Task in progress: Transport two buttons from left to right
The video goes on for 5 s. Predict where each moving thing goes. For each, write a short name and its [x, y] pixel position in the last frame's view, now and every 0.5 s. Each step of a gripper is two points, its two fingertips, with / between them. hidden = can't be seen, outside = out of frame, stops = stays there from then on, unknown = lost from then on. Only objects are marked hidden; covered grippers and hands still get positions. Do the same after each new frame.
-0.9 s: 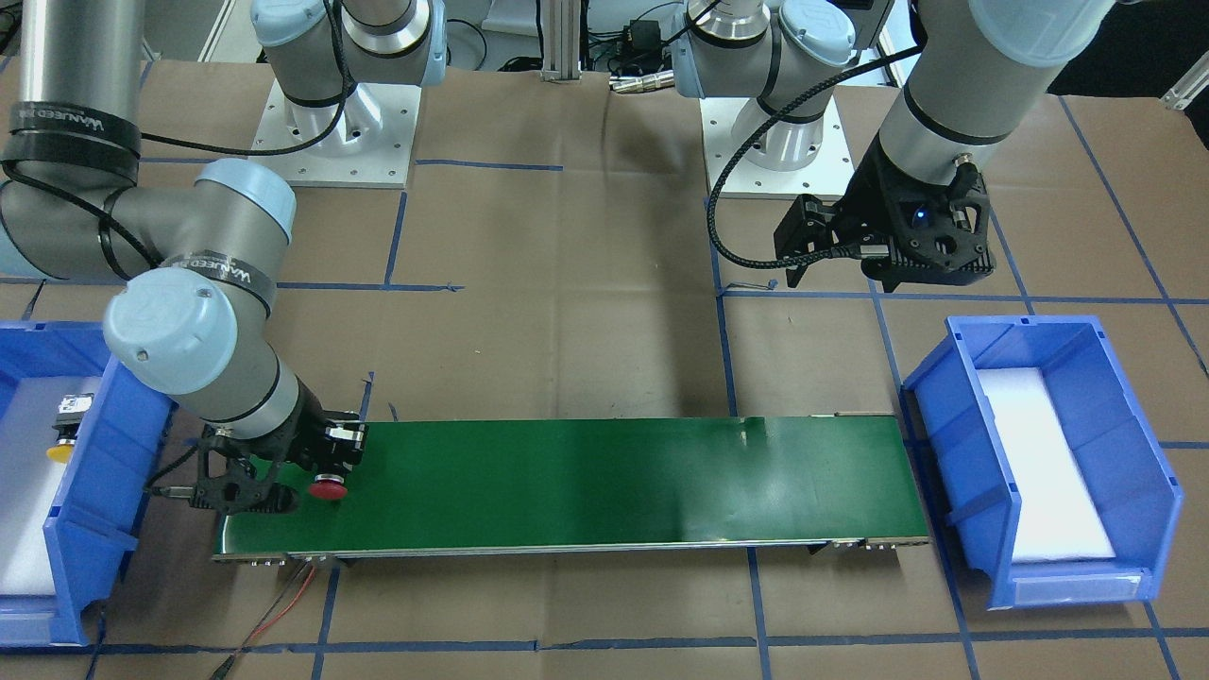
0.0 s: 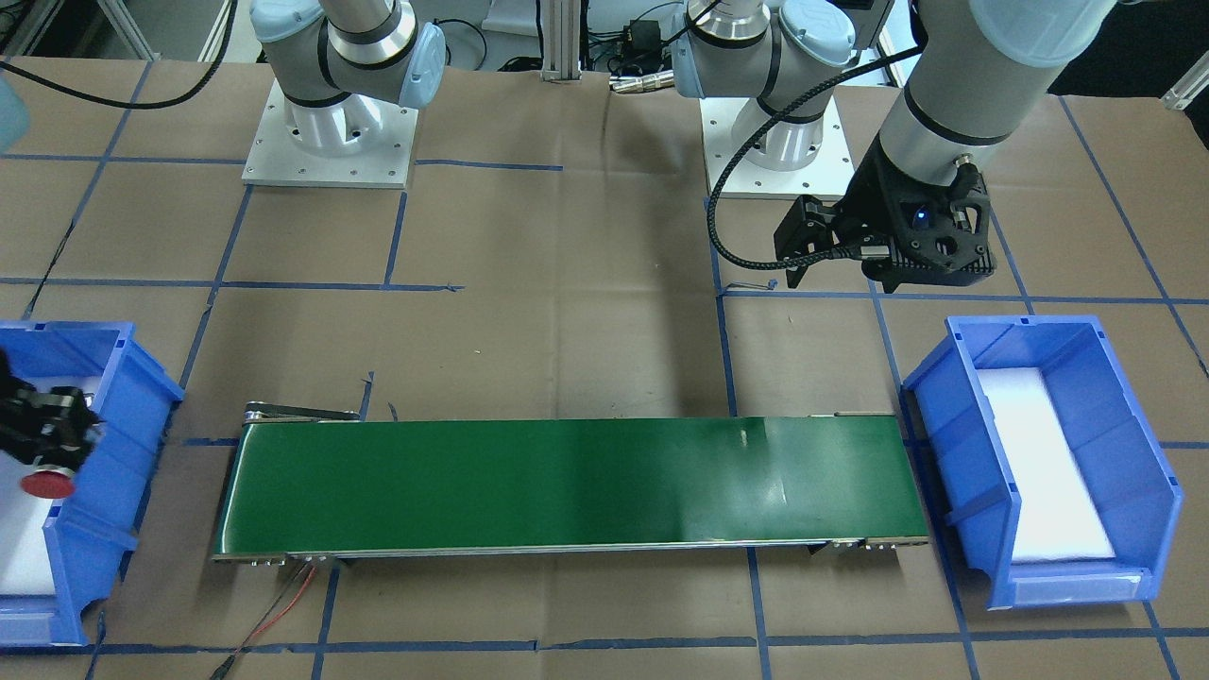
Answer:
red push button: [55, 455] [31, 478] [6, 500] [10, 509] [22, 513] [31, 518] stops
robot's right gripper: [91, 456]/[48, 456] outside outside [22, 513]/outside [40, 518]/outside [38, 518]/outside outside [107, 459]/outside [283, 328]/[178, 332] [322, 223]/[225, 225] [314, 227]/[214, 229]

